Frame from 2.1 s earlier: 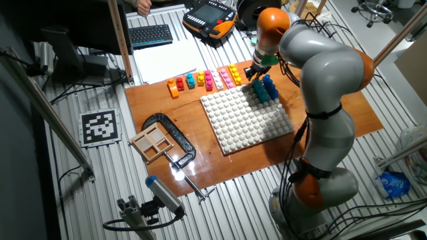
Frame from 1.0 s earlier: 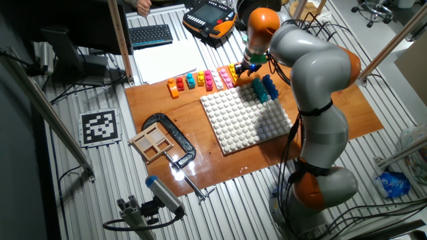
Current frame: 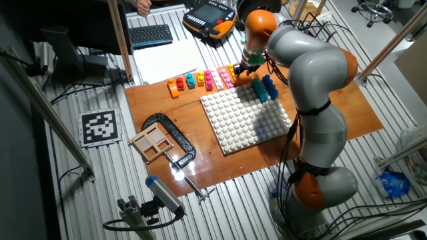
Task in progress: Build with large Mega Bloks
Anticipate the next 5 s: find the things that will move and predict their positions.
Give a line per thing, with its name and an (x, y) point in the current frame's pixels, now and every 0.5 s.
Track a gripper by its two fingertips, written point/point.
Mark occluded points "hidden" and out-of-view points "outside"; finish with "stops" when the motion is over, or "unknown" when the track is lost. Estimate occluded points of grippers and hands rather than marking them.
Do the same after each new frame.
long yellow block: (235, 74) (235, 74) (235, 74) (235, 74) (238, 73) (241, 73) (244, 75) (247, 79) (247, 81) (247, 82) (248, 85)
gripper: (238, 78)/(246, 76) (235, 76)/(243, 75) (232, 75)/(241, 74) (233, 75)/(239, 74) (235, 74)/(239, 73) (239, 72)/(244, 72) (243, 76)/(247, 75) (245, 79)/(249, 78) (245, 79)/(249, 78) (245, 79)/(249, 78) (246, 85)/(250, 85)

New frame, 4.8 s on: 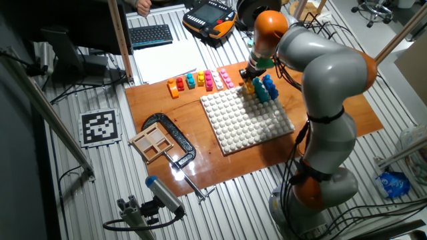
long yellow block: (248, 83) (248, 89) (249, 92) (250, 93) (250, 94) (250, 95) stops
gripper: (246, 83)/(250, 82) (246, 90)/(250, 89) (247, 92)/(251, 91) (248, 94)/(252, 93) (247, 95)/(251, 94) (246, 96)/(251, 95) (246, 97)/(250, 96) (246, 97)/(250, 96) (245, 97)/(249, 96) (242, 93)/(251, 91) (244, 84)/(250, 83)

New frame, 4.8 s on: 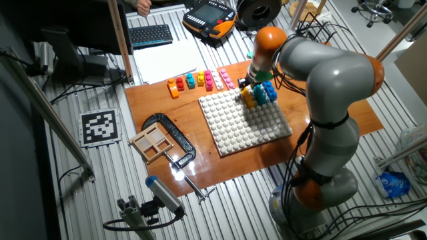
gripper: (242, 90)/(251, 88) (245, 84)/(249, 83) (247, 83)/(247, 83) (247, 83)/(247, 83) (245, 75)/(247, 75) (246, 72)/(246, 72) (246, 72)/(246, 72) (245, 72)/(245, 72) (235, 70)/(235, 70) (225, 74)/(225, 74) (223, 74)/(224, 74)

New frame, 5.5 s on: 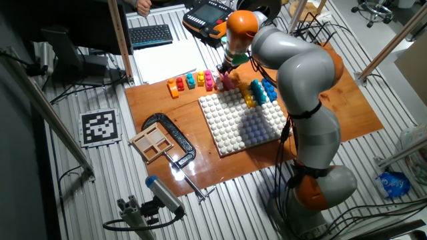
long light pink block: (226, 78) (226, 78) (227, 79) (226, 79) (225, 79) (227, 77) (231, 81) (233, 86) (234, 88) (236, 91) (237, 97)
gripper: (224, 75)/(228, 74) (224, 77)/(229, 76) (223, 80)/(231, 77) (224, 81)/(229, 79) (223, 79)/(227, 78) (225, 76)/(229, 74) (229, 79)/(234, 78) (231, 86)/(235, 85) (231, 86)/(235, 85) (234, 90)/(239, 89) (236, 98)/(240, 97)

